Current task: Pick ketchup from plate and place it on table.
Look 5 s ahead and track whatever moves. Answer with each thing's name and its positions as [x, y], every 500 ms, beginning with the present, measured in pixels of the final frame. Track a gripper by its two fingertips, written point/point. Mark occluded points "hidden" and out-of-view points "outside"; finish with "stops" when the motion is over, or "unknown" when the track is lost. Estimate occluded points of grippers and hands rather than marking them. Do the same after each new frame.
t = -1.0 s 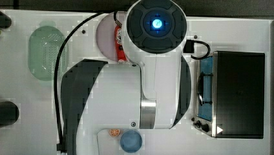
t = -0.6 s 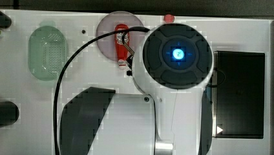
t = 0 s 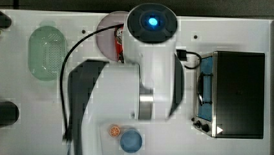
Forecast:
red ketchup bottle: [122, 45] hidden hidden hidden hidden hidden [122, 39] hidden hidden [149, 55] [147, 67]
gripper: [150, 83]/[130, 65] [138, 70]/[119, 61] [132, 58]/[113, 53] [132, 49]/[114, 46] [132, 52]/[116, 51] [130, 47]/[118, 47] [131, 41]/[119, 40] [131, 41]/[118, 39] [146, 38]/[131, 34] [158, 72]/[144, 66] [154, 99]/[142, 94]

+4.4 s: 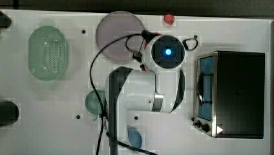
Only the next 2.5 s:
red ketchup bottle: [149, 52] [148, 65] [146, 78] [144, 89] hidden hidden
gripper: [158, 64]/[143, 59] [155, 96]/[142, 92] [152, 98]/[139, 93] [155, 96]/[138, 89] [159, 79]/[141, 63] [162, 77]/[141, 55]

